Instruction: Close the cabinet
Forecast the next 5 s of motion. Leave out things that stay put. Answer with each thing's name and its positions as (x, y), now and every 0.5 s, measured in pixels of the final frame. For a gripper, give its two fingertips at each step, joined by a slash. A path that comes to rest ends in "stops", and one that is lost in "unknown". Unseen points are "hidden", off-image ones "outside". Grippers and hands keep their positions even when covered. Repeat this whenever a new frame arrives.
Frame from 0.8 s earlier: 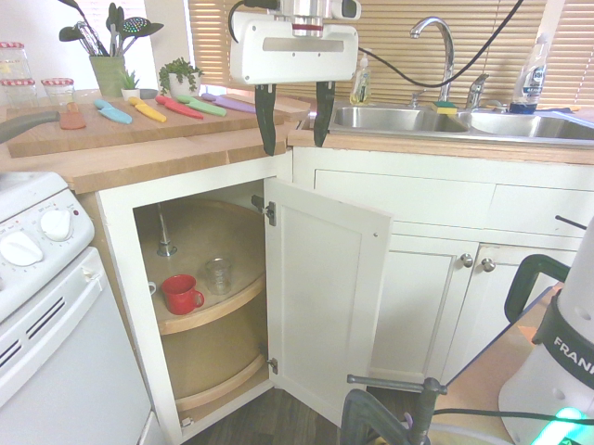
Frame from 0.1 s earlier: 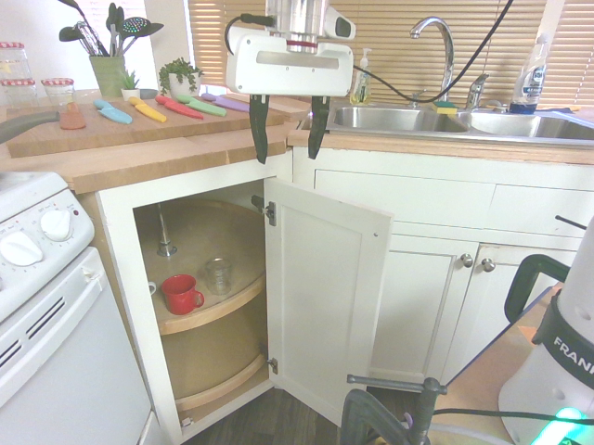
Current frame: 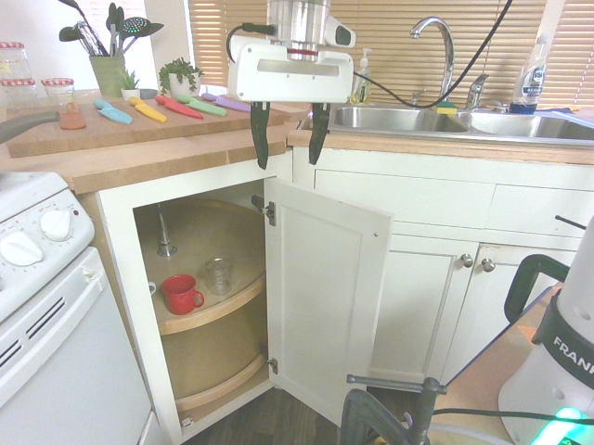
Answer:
robot gripper: (264, 170)/(313, 164) (301, 188)/(344, 182) (330, 201)/(368, 196) (348, 203)/(384, 201) (352, 192)/(387, 191) (345, 195)/(378, 196) (343, 205)/(373, 207) (346, 211)/(370, 213) (350, 217)/(368, 220) (359, 220)/(366, 221) (365, 224)/(369, 224)

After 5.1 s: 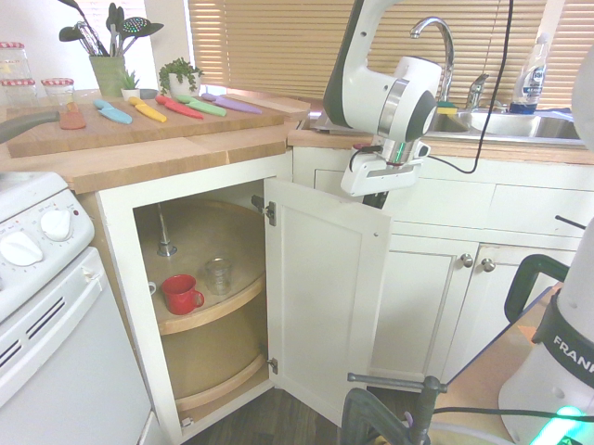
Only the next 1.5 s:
white cabinet door: (323, 299) (309, 309) (287, 313) (265, 317)
robot gripper: (366, 225)/(369, 224) (333, 234)/(338, 232) (304, 229)/(309, 228) (275, 225)/(279, 223)

